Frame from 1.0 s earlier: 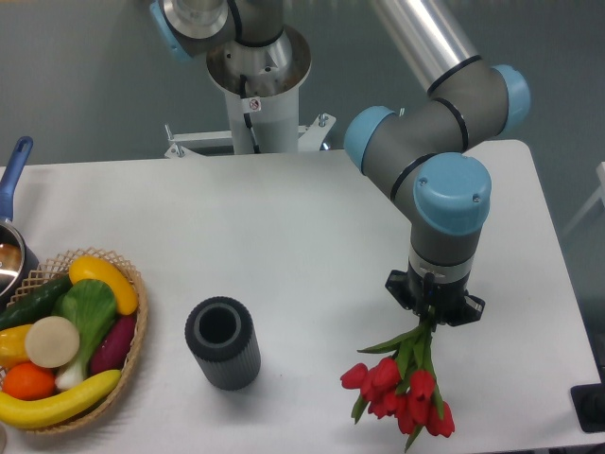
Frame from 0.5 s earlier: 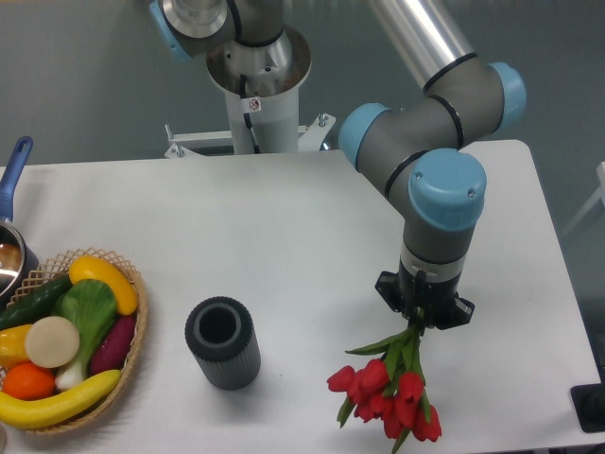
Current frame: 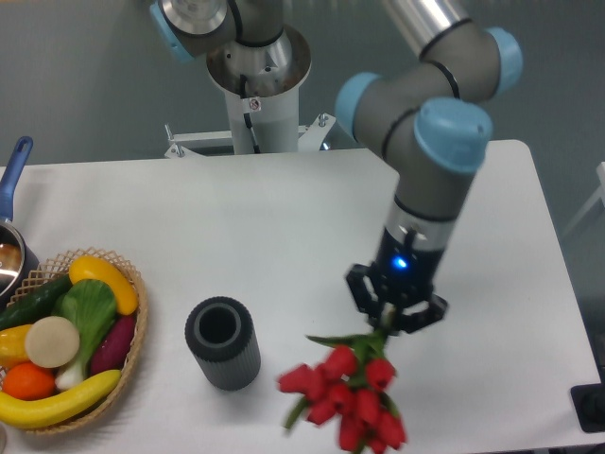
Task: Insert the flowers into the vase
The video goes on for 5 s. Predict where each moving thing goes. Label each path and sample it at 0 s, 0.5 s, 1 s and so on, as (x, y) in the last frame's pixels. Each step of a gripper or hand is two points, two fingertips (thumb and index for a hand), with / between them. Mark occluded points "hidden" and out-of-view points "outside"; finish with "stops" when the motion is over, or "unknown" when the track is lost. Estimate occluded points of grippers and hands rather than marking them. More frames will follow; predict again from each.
red tulip bouquet: (348, 388) (272, 334) (220, 269) (153, 256) (138, 274) (139, 295) (142, 311) (150, 328) (159, 335) (167, 337) (177, 335)
gripper: (385, 340)/(384, 340) (303, 314)/(303, 314) (257, 275)/(256, 274) (192, 283)/(192, 282) (177, 297)/(177, 297) (181, 307)/(181, 306) (184, 319)/(182, 317) (193, 337)/(188, 330) (200, 342)/(191, 330) (217, 331)/(199, 308) (224, 333)/(200, 304)

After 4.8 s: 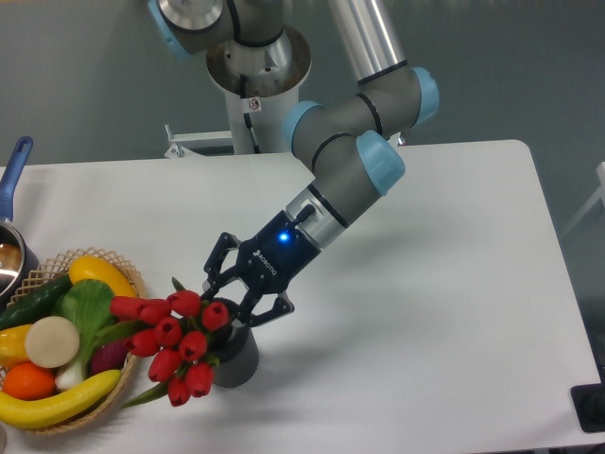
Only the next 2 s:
red tulip bouquet: (173, 341) (182, 327) (182, 327) (183, 324) (185, 315)
dark grey ribbed vase: (225, 342) (226, 340) (226, 340) (224, 337) (218, 327)
human hand: outside outside outside (196, 409)/(259, 385) (198, 362)/(251, 334)
gripper: (219, 332)/(198, 306) (263, 331)/(222, 286) (373, 304)/(320, 269) (439, 305)/(380, 280) (492, 306)/(432, 290)

